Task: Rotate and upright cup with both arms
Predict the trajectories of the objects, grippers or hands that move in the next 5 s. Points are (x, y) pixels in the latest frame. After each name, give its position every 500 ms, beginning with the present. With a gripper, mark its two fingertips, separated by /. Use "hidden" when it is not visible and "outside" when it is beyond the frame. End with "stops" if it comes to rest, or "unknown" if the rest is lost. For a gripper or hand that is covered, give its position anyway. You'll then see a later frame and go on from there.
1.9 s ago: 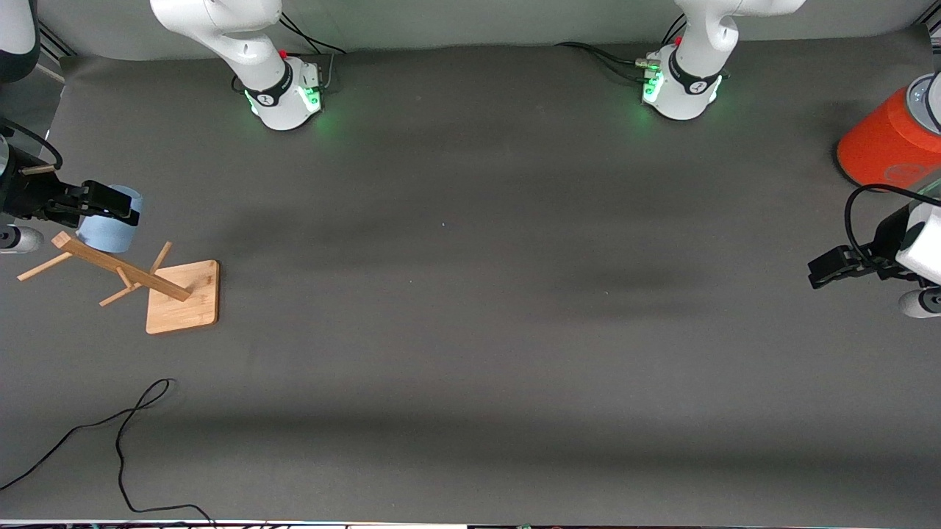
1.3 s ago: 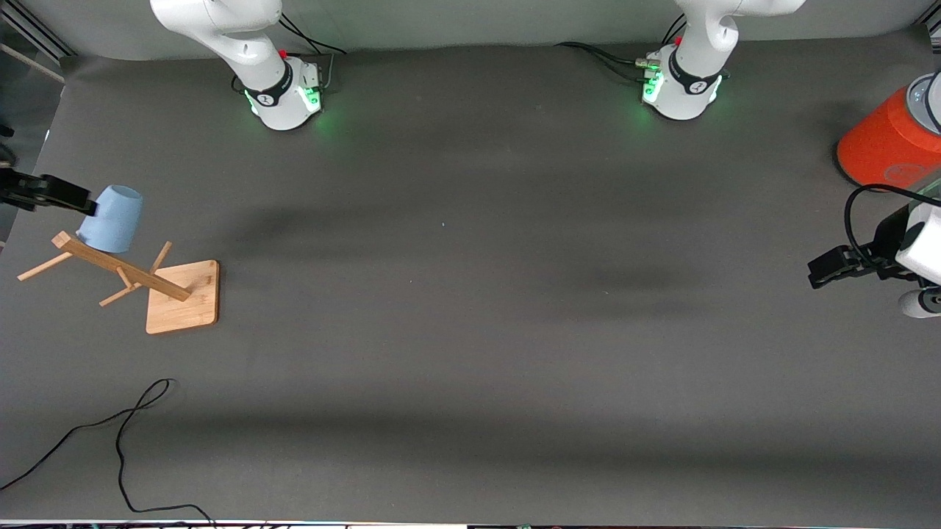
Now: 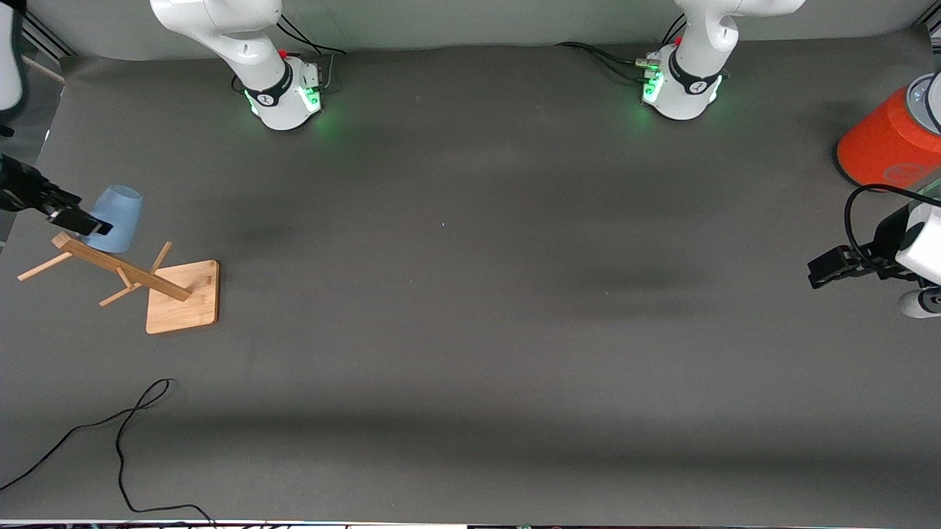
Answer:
light blue cup: (112, 219) (112, 219) (112, 218) (131, 186) (242, 184) (352, 181) (445, 197) (505, 222) (534, 236) (539, 243) (541, 245)
robot's right gripper: (80, 204)/(108, 229) (105, 210)/(132, 234) (109, 212)/(131, 232) (125, 176)/(146, 199) (192, 142)/(212, 170) (331, 143)/(345, 178) (466, 190)/(473, 226) (521, 216)/(524, 247) (529, 229)/(530, 256) stops

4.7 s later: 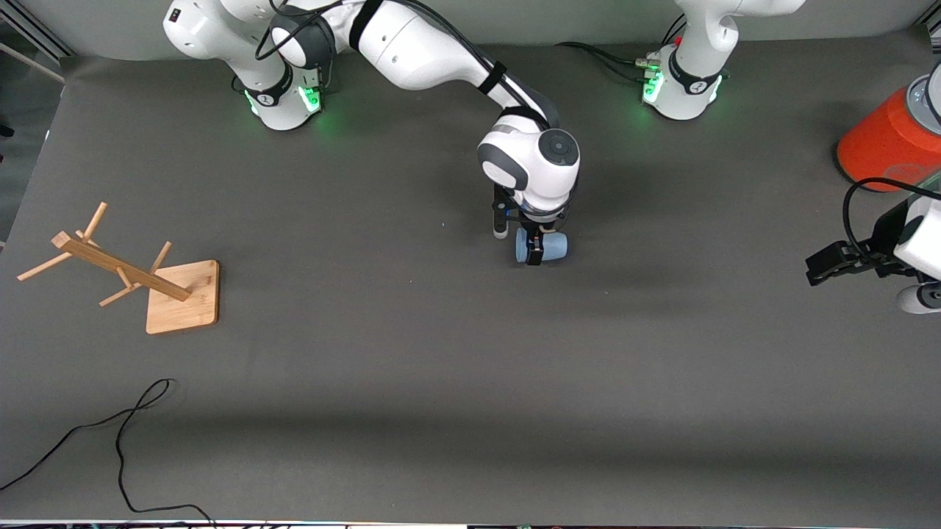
robot's left gripper: (813, 280)/(876, 273) (813, 280)/(877, 273) (811, 279)/(875, 271) (767, 264)/(831, 262) (614, 235)/(674, 228) (479, 246)/(530, 234) (482, 248)/(521, 245) (501, 252)/(531, 257) (520, 250)/(545, 260) (542, 259)/(547, 261) (549, 258)/(551, 259)
robot's right gripper: (528, 228)/(529, 261) (535, 224)/(536, 258) (488, 196)/(499, 237) (334, 203)/(366, 245) (146, 207)/(191, 233) (49, 220)/(99, 231) (51, 225)/(103, 232) stops

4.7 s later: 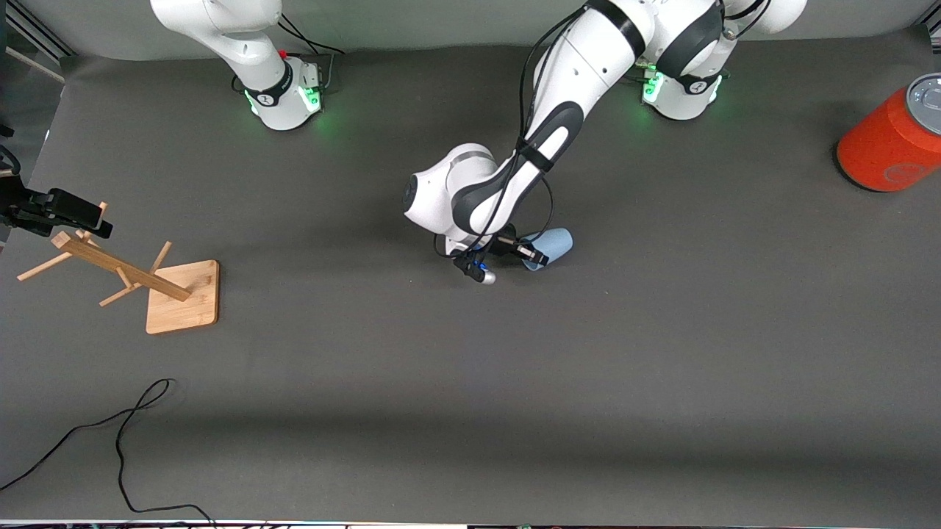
light blue cup: (548, 248) (554, 247) (547, 258) (540, 269) (533, 279) stops
robot's left gripper: (544, 259)/(546, 260) (556, 258)/(558, 259) (603, 266)/(607, 266) (568, 277)/(572, 278) (546, 285)/(549, 284) (538, 290)/(541, 290) (527, 289)/(547, 287) (519, 290)/(560, 285) (535, 291)/(581, 287) (644, 308)/(701, 309) (720, 310)/(779, 308)

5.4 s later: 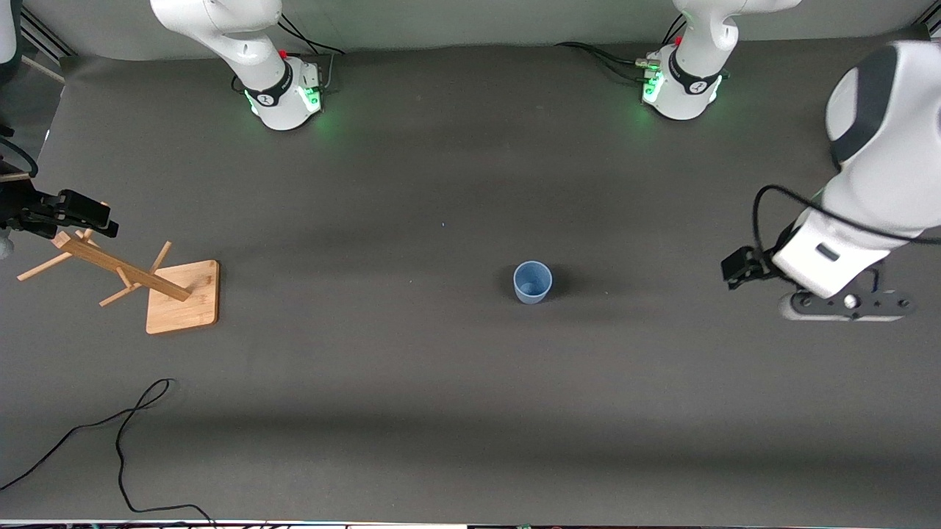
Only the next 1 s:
robot's left gripper: (734, 283)/(797, 283) (828, 255)/(892, 255) (817, 249)/(881, 250)

